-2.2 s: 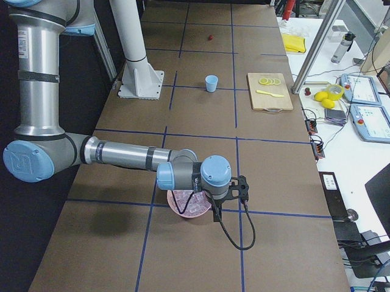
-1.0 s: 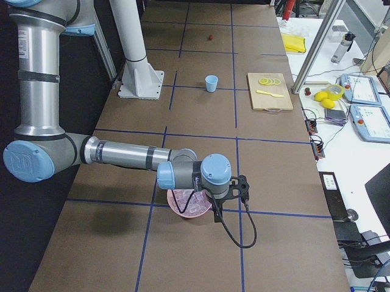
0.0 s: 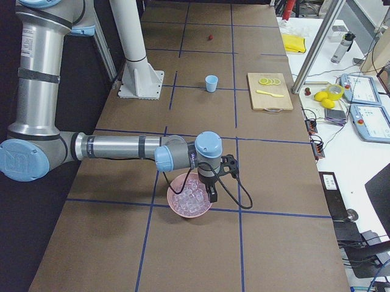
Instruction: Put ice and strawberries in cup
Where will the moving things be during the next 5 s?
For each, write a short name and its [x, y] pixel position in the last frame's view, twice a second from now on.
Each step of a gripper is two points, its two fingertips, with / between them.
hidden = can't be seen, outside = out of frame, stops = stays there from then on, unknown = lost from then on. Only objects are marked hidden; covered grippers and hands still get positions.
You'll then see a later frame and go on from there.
clear ice cube: [205, 200] [205, 200] [205, 200] [205, 200] [205, 200] [205, 200] [205, 200] [204, 200] [205, 198] [209, 190] [213, 182]
robot's right gripper: [206, 180]/[211, 199] [201, 179]/[207, 196] [199, 182]/[206, 197] [198, 187]/[205, 201] [196, 189]/[203, 202] [196, 190]/[202, 202] [195, 191]/[201, 203] [195, 192]/[200, 202] [196, 194]/[199, 201] [198, 194]/[200, 198] [205, 180]/[207, 184]

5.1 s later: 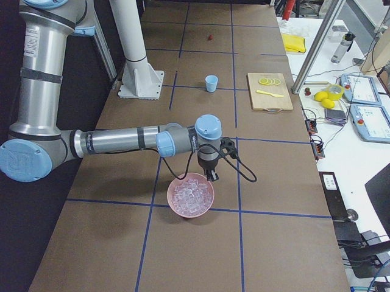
clear ice cube: [214, 180] [227, 145] [232, 113] [222, 87] [214, 78] [212, 76] [212, 77] [211, 77] [210, 78] hidden hidden
robot's right gripper: [207, 174]/[210, 178] [226, 141]/[228, 145] [229, 107]/[230, 111] [221, 84]/[222, 87] [214, 76]/[214, 79] [211, 73]/[211, 76] [211, 75]/[211, 77] [210, 75]/[210, 77] [210, 74]/[210, 77] [210, 74]/[210, 77] [216, 70]/[216, 76]

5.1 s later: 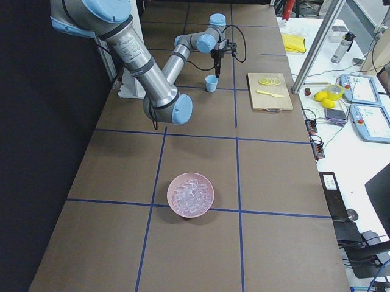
robot's right gripper: [217, 69]/[217, 77] [220, 73]/[220, 84] [223, 89]/[226, 101] [218, 111]/[224, 124] [205, 134]/[213, 149] [192, 159]/[199, 176] [191, 172]/[196, 189] [188, 178]/[192, 190] [185, 182]/[190, 193] [184, 185]/[189, 195] [183, 185]/[188, 196]

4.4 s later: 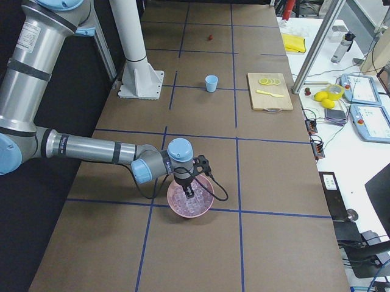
clear ice cube: [190, 198] [190, 198] [190, 198] [190, 198] [190, 198] [190, 198] [190, 198] [190, 198] [194, 188] [202, 169] [213, 140]
robot's right gripper: [184, 185]/[189, 195] [183, 185]/[188, 196] [183, 186]/[187, 196] [182, 187]/[187, 197] [182, 187]/[186, 197] [183, 187]/[187, 196] [183, 188]/[187, 197] [183, 189]/[187, 197] [185, 190]/[187, 194] [192, 172]/[194, 176] [215, 133]/[217, 137]

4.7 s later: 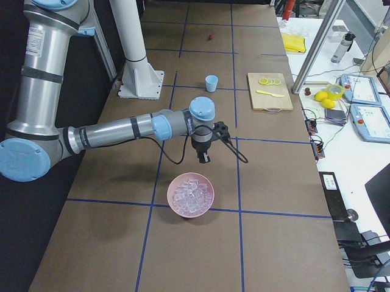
clear ice cube: [205, 162] [219, 125] [231, 90] [224, 83] [217, 77] [215, 77] [212, 77] hidden hidden hidden hidden
robot's right gripper: [201, 157]/[202, 161] [222, 115]/[224, 118] [227, 87]/[228, 90] [222, 76]/[223, 78] [215, 76]/[216, 78] [212, 74]/[213, 76] [211, 75]/[212, 77] [211, 75]/[212, 78] [210, 74]/[212, 78] [210, 69]/[213, 77] [213, 66]/[216, 75]

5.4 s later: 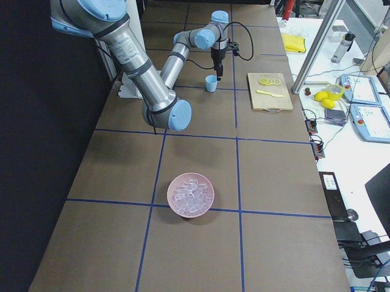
robot's right gripper: [216, 71]/[219, 80] [224, 85]/[228, 96] [223, 114]/[230, 127] [209, 143]/[218, 158] [196, 163]/[205, 180] [188, 182]/[197, 199] [188, 188]/[196, 204] [188, 190]/[195, 204] [186, 193]/[193, 205] [186, 195]/[191, 205] [186, 197]/[192, 207]

